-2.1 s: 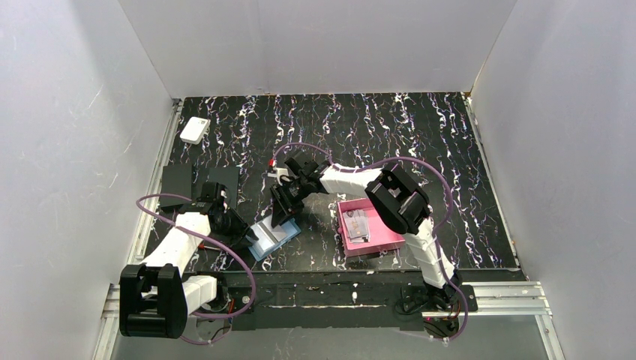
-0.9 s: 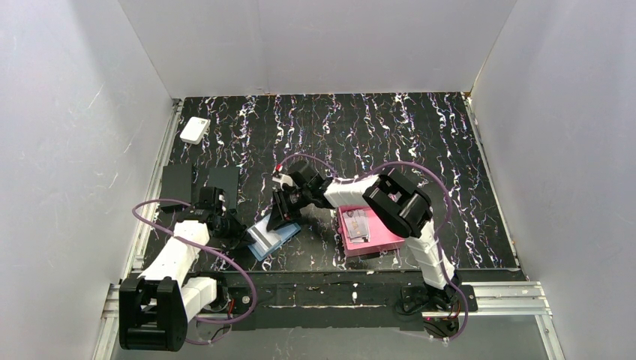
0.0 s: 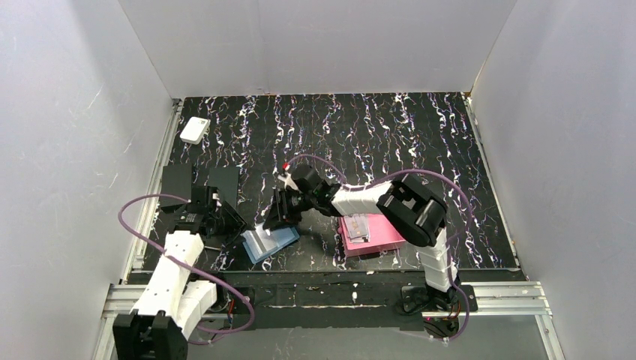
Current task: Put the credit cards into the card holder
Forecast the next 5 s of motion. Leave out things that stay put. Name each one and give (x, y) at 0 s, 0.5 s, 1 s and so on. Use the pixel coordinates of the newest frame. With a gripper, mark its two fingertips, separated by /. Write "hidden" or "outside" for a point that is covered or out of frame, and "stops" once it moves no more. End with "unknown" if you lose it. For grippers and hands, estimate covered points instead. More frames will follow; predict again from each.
robot's left gripper: (246, 238)/(254, 229) (251, 218)/(262, 207) (297, 215)/(311, 204) (331, 209)/(344, 201) (334, 218)/(346, 212) (341, 222)/(349, 218) (343, 224)/(348, 221) (346, 225)/(348, 224) stops
robot's right gripper: (263, 226)/(270, 227) (305, 202)/(320, 196) (357, 215)/(374, 213) (359, 225)/(371, 225) (358, 230)/(370, 230) (357, 231)/(365, 231) (360, 228)/(369, 229) (355, 230)/(363, 231) (356, 227)/(361, 228) (354, 220)/(360, 221) (358, 224)/(367, 226)

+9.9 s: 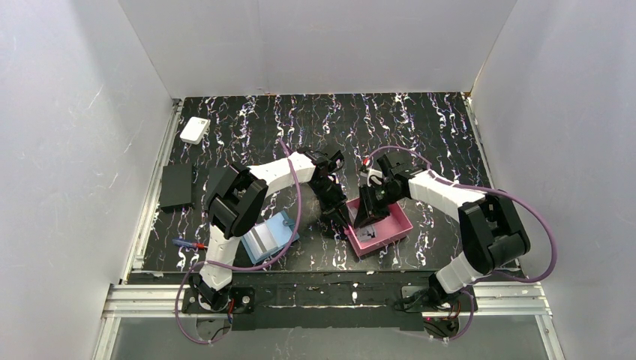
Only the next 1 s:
robot's left gripper: (351, 228)/(352, 227) (348, 225)/(351, 224) (338, 211)/(352, 204)
robot's right gripper: (354, 225)/(358, 226) (358, 220)/(358, 220) (367, 211)/(367, 211)

